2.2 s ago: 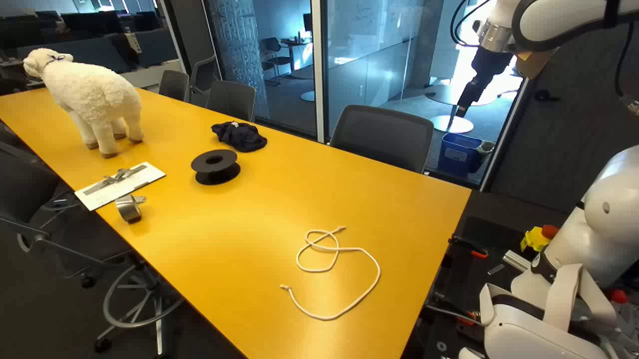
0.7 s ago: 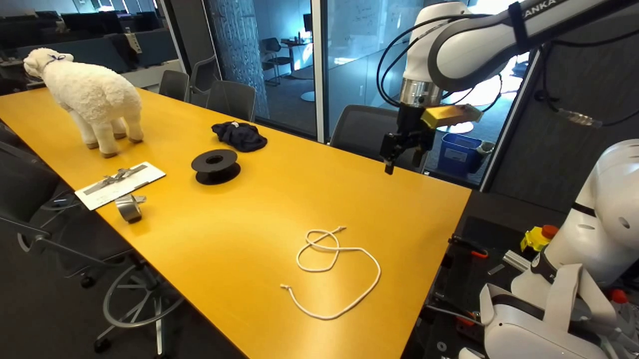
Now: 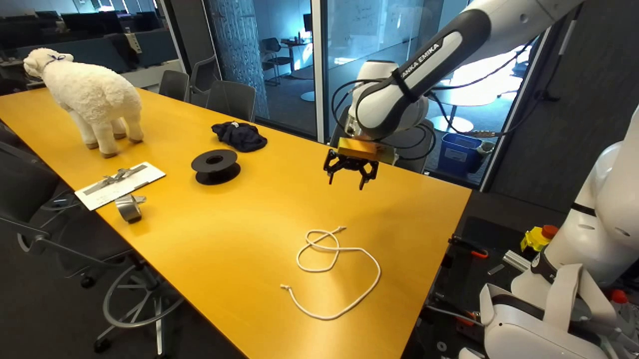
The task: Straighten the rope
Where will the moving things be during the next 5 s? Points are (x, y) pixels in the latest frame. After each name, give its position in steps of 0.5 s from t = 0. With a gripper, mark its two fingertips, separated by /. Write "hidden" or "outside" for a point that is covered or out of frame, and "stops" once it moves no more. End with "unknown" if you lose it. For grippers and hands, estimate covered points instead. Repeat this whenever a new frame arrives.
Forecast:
white rope: (332, 270) (332, 270) (332, 270) (332, 270) (332, 270) (330, 269) (329, 267) (330, 262) (335, 250) (343, 239) (345, 233)
gripper: (360, 188)/(332, 184) (337, 212)/(310, 204) (324, 233)/(298, 226) (318, 236)/(293, 229) (314, 235)/(290, 227) (310, 235)/(296, 230) (303, 230)/(302, 230) (310, 217)/(309, 217) (334, 188)/(333, 188) (362, 170)/(361, 170) (358, 162)/(357, 162)

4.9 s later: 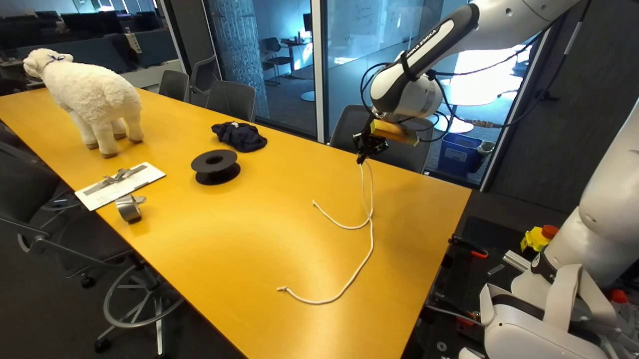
white rope: (345, 233) (346, 233) (354, 237) (366, 242) stops
gripper: (360, 164)/(359, 163) (362, 162)/(362, 162) (399, 180)/(399, 179) (422, 197)/(422, 197) (424, 199)/(422, 198) (427, 184)/(416, 187) (437, 170)/(418, 177) (415, 178)/(392, 186) (402, 199)/(378, 205) (407, 212)/(382, 213) (421, 211)/(395, 210)

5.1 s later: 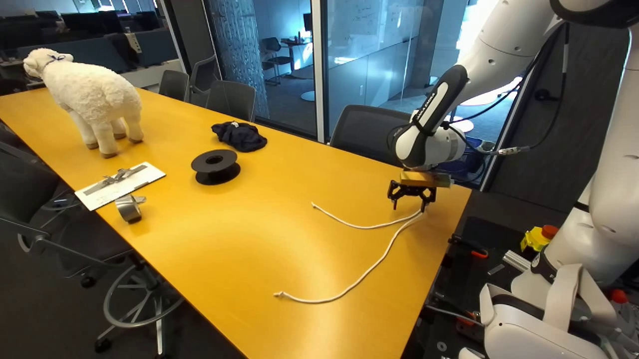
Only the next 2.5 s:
gripper: (421, 211)/(396, 209) (434, 220)/(408, 218) (439, 223)/(413, 220) (424, 201)/(399, 203) (415, 172)/(392, 180) (445, 132)/(431, 145)

